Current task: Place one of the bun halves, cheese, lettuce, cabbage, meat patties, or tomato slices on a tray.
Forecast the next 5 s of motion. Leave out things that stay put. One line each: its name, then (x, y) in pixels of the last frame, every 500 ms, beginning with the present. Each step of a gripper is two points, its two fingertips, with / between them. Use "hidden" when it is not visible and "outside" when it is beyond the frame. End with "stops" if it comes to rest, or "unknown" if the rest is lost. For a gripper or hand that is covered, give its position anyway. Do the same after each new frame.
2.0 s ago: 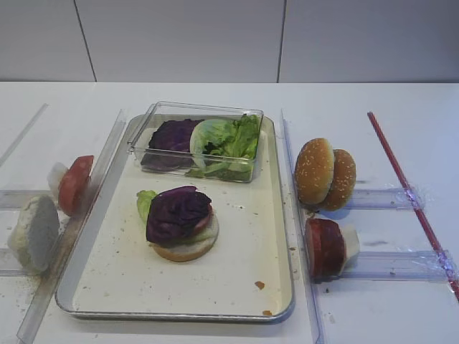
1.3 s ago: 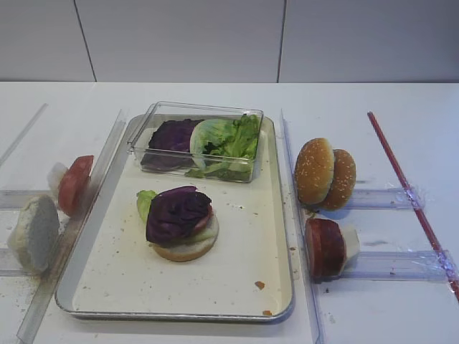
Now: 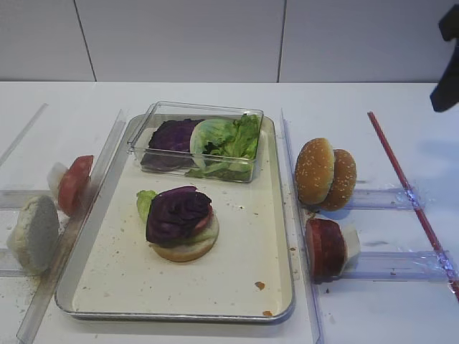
robot's right gripper: (440, 106)/outside (412, 73)/(450, 81) (316, 110)/(351, 115) (296, 135)/(329, 140) (289, 146)/(321, 152) (280, 153)/(312, 158) (283, 156)/(315, 161) (283, 157)/(315, 162) (279, 168)/(307, 172) (288, 171)/(305, 173) (289, 171)/(304, 173)

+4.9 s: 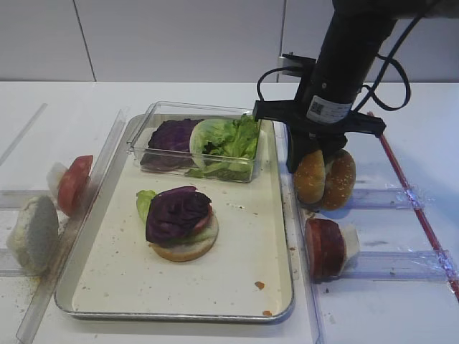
sesame bun top: (309, 171) (307, 170) (306, 169) (307, 170) (308, 171) (308, 167) (302, 162) (294, 156) (276, 143) (251, 143) (204, 147)
robot's right gripper: (289, 171)/(304, 173) (289, 164)/(304, 165) (291, 157)/(306, 159) (291, 162)/(305, 164) (293, 165)/(303, 166) (293, 161)/(303, 162) (286, 156)/(296, 157) (280, 146)/(290, 148) (263, 127)/(272, 130) (243, 135)/(252, 139) (187, 123)/(195, 131)

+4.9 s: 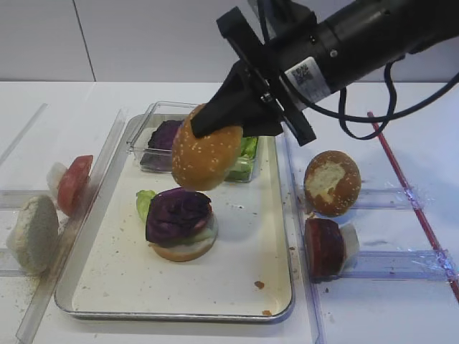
sesame bun top: (207, 148) (189, 144) (174, 162) (170, 188) (175, 197) (178, 204) (182, 202) stops
robot's right gripper: (195, 131)/(203, 138) (175, 120)/(180, 128) (171, 137)/(176, 145) (161, 174)/(166, 181) (172, 185)/(177, 191) (166, 183)/(187, 203) (166, 182)/(188, 203) (173, 186)/(196, 205) (171, 186)/(194, 205) (175, 183)/(201, 200) (190, 182)/(220, 196)

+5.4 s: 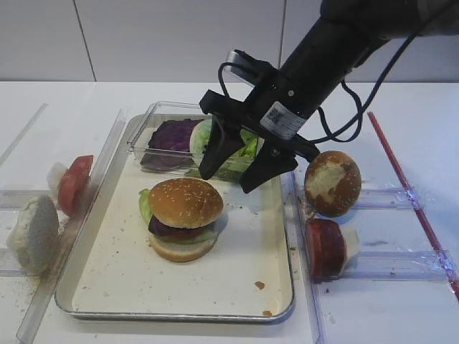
sesame bun top with torn crust: (333, 183) (333, 183) (333, 183) (333, 183) (333, 183) (332, 183) (325, 182) stops
robot's right gripper: (205, 178)/(236, 189) (217, 161)/(252, 164) (261, 139)/(294, 137) (379, 114)/(414, 115) (428, 106)/outside outside outside outside outside outside outside

